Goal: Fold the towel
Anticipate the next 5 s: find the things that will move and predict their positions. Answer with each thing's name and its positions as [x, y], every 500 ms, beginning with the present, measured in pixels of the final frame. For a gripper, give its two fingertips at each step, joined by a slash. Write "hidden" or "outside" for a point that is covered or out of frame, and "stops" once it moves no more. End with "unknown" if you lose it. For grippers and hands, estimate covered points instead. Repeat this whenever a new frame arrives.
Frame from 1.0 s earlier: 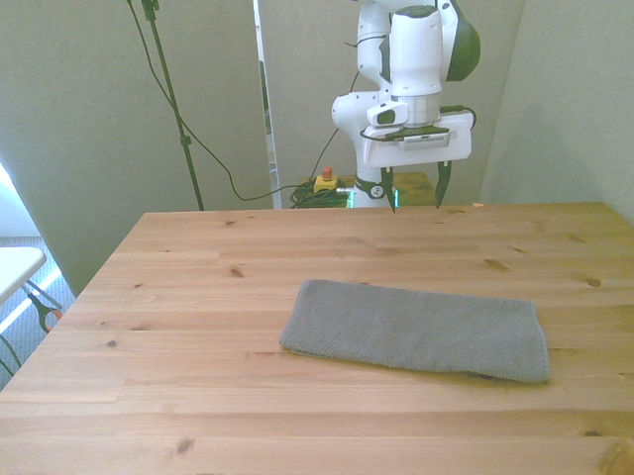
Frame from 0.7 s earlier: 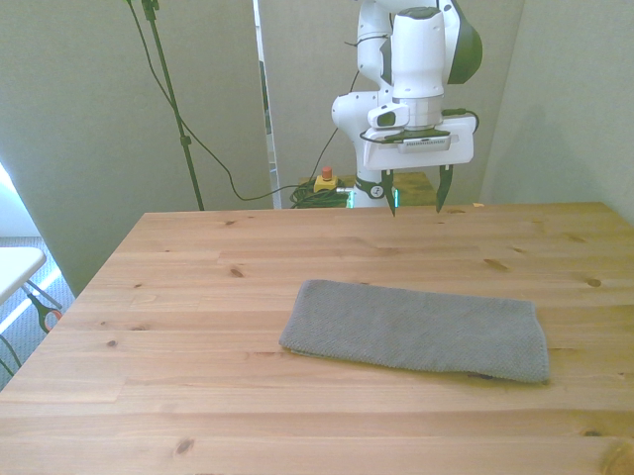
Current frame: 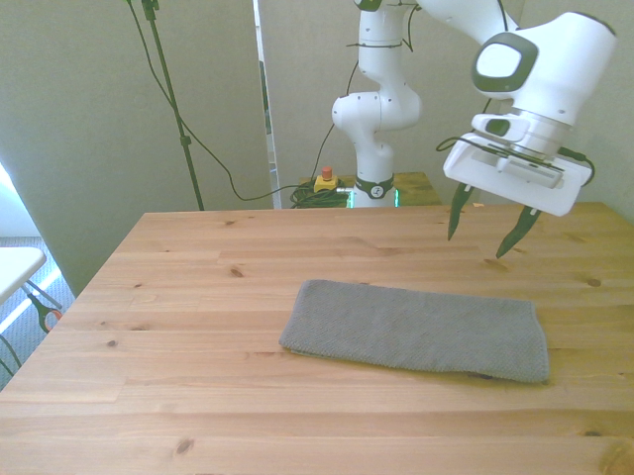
gray towel: [416, 331] [416, 331] [416, 331] [416, 331] [416, 331] [416, 331] [416, 329] [416, 326] [418, 316] [420, 307] [401, 306]
gripper: [449, 236]/[494, 251] [499, 258]/[543, 283] [520, 287]/[562, 314] [518, 308]/[559, 334] [495, 311]/[535, 338] [488, 313]/[529, 337] [493, 315]/[523, 331] [500, 312]/[517, 320] [511, 290]/[511, 290] [497, 252]/[497, 252] [416, 236]/[416, 236]

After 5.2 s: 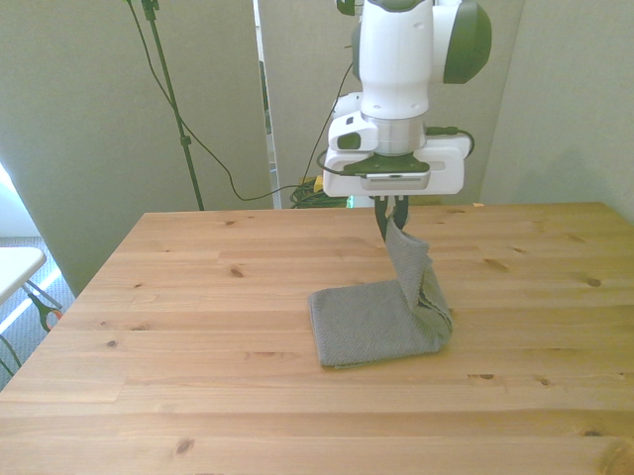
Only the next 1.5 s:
gray towel: [387, 308] [377, 303] [363, 314] [359, 318]
gripper: [387, 239]/[387, 239] [364, 232]/[364, 232] [328, 264]/[328, 264] [325, 284]/[331, 284]

